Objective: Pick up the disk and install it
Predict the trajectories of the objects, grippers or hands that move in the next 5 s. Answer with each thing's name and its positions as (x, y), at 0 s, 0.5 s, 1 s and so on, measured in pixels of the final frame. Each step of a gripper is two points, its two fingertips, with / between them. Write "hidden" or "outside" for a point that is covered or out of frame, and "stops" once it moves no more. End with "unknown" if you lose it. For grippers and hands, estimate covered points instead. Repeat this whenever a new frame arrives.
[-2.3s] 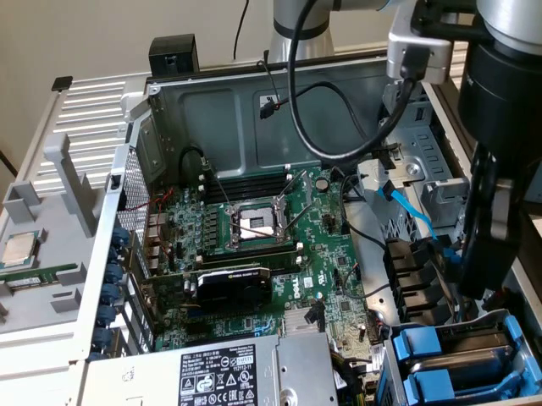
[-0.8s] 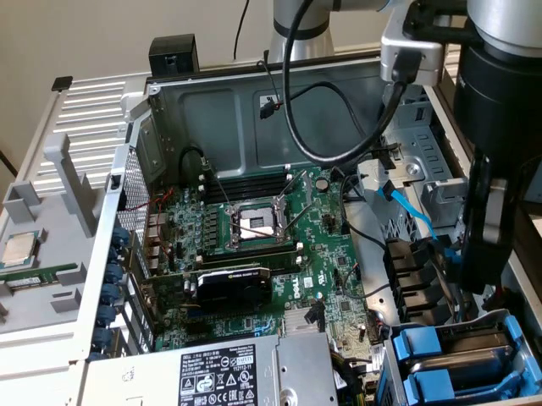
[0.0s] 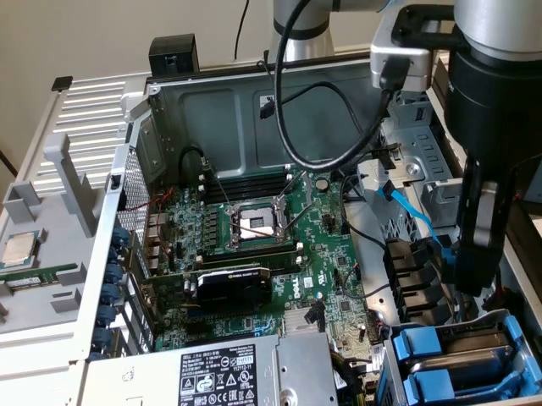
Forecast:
black robot gripper: (468, 293)/(464, 259) (470, 293)/(465, 259) (470, 293)/(465, 259) (471, 290)/(466, 263) (472, 286)/(467, 269) (472, 284)/(468, 267) (472, 281)/(469, 266) (472, 279)/(470, 264) (472, 277)/(471, 263) (474, 276)/(473, 262) (476, 276)/(476, 261)

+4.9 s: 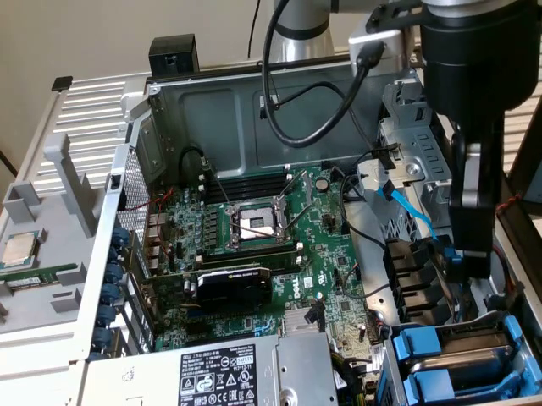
black robot gripper: (477, 276)/(477, 261) (472, 276)/(474, 261) (468, 279)/(472, 263) (465, 282)/(472, 265) (465, 283)/(472, 265) (464, 283)/(472, 265) stops

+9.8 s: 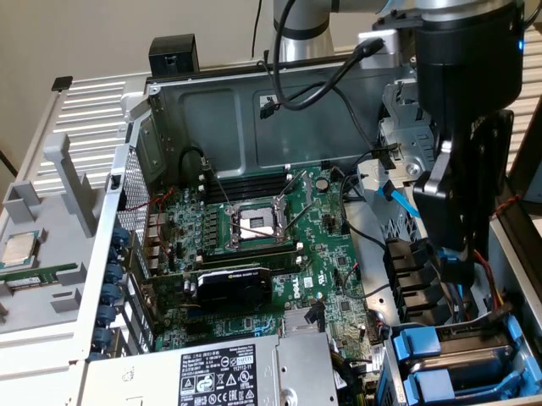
black robot gripper: (456, 282)/(470, 265) (460, 282)/(473, 265) (462, 282)/(476, 265) (462, 282)/(476, 265) (461, 283)/(480, 258) (460, 283)/(484, 252) (460, 281)/(484, 248) (464, 270)/(488, 237) (469, 256)/(493, 224) (473, 242)/(498, 211) (485, 230)/(510, 198)

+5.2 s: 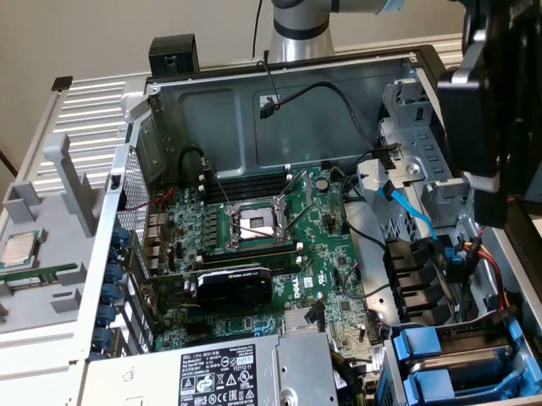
black robot gripper: (489, 225)/(515, 193) (498, 226)/(523, 194) (500, 228)/(526, 197) (497, 230)/(525, 199) (498, 232)/(526, 201) (499, 233)/(526, 201) (499, 233)/(526, 201) (501, 234)/(526, 201) (504, 234)/(526, 201) (507, 235)/(525, 200) (510, 235)/(525, 200)

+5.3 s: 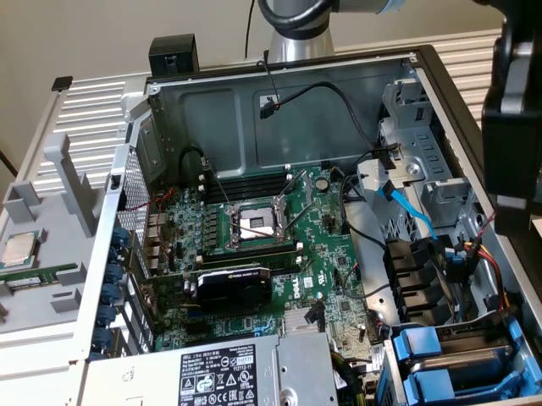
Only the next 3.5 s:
black robot gripper: (511, 235)/(525, 200) (517, 245)/(526, 207) (520, 252)/(525, 213) (512, 253)/(515, 214) (503, 254)/(504, 214) (498, 258)/(497, 218) (505, 275)/(501, 232) (509, 285)/(504, 240)

